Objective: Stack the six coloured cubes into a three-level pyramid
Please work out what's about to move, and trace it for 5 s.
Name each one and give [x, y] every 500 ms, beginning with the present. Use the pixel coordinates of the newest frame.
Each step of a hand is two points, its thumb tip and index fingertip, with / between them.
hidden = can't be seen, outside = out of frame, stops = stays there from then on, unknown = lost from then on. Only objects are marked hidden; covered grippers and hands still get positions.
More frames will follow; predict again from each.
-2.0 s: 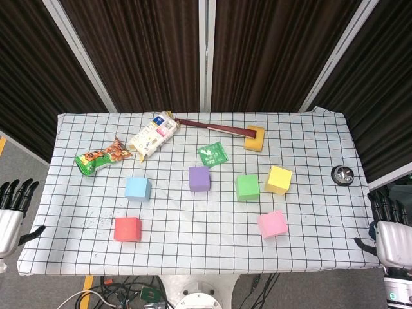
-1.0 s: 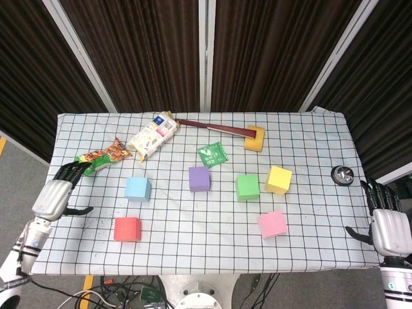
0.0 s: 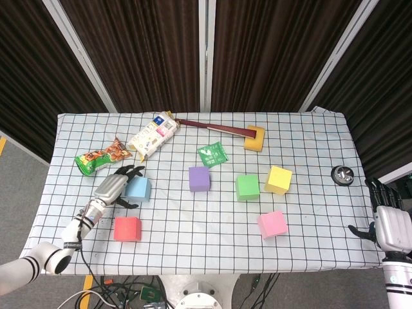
light blue cube: [138, 189] [152, 186] [163, 182] [171, 180] [174, 179] [175, 179] [177, 180] [179, 181] stops
left robot hand: [138, 206]/[145, 167] [153, 198]/[159, 161] [167, 192]/[171, 157] [175, 190]/[178, 155] [178, 189]/[180, 154] [180, 189]/[181, 155] [182, 191]/[183, 156] [184, 191]/[185, 156] stops

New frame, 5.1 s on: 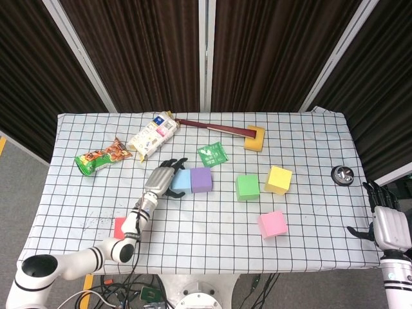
green cube: [247, 187] [247, 187] [247, 187] [247, 187] [247, 187] [247, 187] [247, 187] [247, 187] [247, 187] [247, 187] [239, 181]
left robot hand: [185, 193]/[187, 159] [185, 193]/[188, 158] [186, 193]/[189, 158] [187, 192]/[190, 158] [188, 192]/[190, 158] [186, 193]/[189, 157] [149, 194]/[147, 154] [95, 199]/[85, 154] [69, 214]/[53, 170] [65, 217]/[46, 173] [63, 218]/[43, 174]
right robot hand: [348, 227]/[363, 183] [347, 227]/[362, 183] [347, 227]/[362, 183] [347, 227]/[363, 184] [348, 228]/[363, 184] [347, 228]/[362, 184] [326, 216]/[334, 172] [293, 200]/[289, 156] [258, 198]/[249, 157] [249, 200]/[239, 161] [239, 191]/[229, 153]

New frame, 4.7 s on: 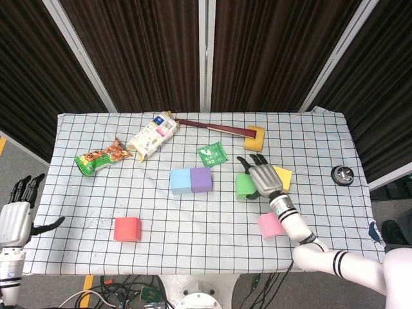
green cube: [247, 186] [234, 178] [225, 178] [221, 178] [220, 179] [218, 179] stops
right robot hand: [247, 196]/[237, 157] [234, 188]/[223, 150] [225, 188]/[215, 150] [221, 187]/[211, 150] [219, 188]/[209, 150] [217, 189]/[208, 150] stops

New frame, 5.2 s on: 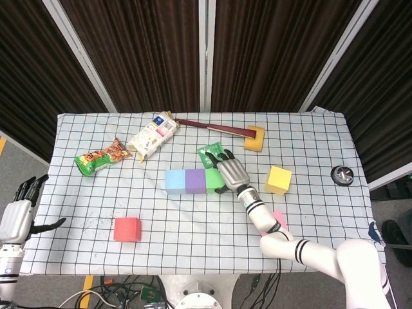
red cube: [127, 229] [127, 229] [127, 229] [127, 229] [127, 229] [127, 229] [127, 229] [127, 229] [127, 229] [127, 227] [123, 209]
left robot hand: [66, 218]/[48, 174] [67, 219]/[50, 175] [67, 220]/[51, 175] [67, 219]/[49, 176] [66, 219]/[49, 176] [67, 218]/[50, 175] [68, 221]/[51, 178] [97, 238]/[96, 193] [118, 245]/[122, 201] [122, 240]/[124, 199] [123, 221]/[121, 181]
right robot hand: [214, 191]/[205, 153] [219, 191]/[208, 153] [229, 182]/[219, 143] [232, 182]/[224, 145] [227, 180]/[221, 145] [225, 181]/[218, 146] [227, 178]/[221, 143] [247, 164]/[245, 124] [260, 160]/[261, 117] [262, 162]/[265, 118] [264, 163]/[268, 119]

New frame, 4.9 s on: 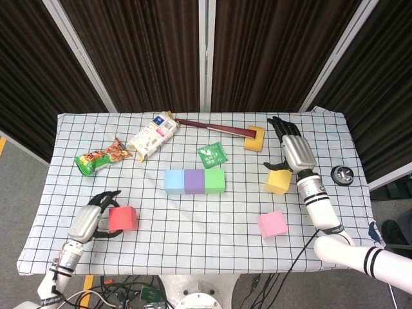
red cube: [123, 218] [123, 173] [154, 173] [170, 175] stops
left robot hand: [123, 230]/[121, 191] [123, 185]/[119, 142] [154, 184]/[154, 143] [170, 186]/[172, 145] [171, 187]/[174, 147] [157, 182]/[158, 140] [87, 209]/[77, 166] [84, 229]/[77, 188] [84, 229]/[76, 189] [85, 230]/[77, 190] [86, 232]/[80, 191]
right robot hand: [264, 164]/[267, 119] [266, 161]/[273, 117] [276, 158]/[288, 114] [285, 157]/[298, 114] [286, 158]/[300, 116] [282, 159]/[295, 116] [231, 173]/[231, 129] [182, 194]/[170, 151] [178, 190]/[167, 148] [174, 186]/[165, 145] [175, 184]/[166, 143]

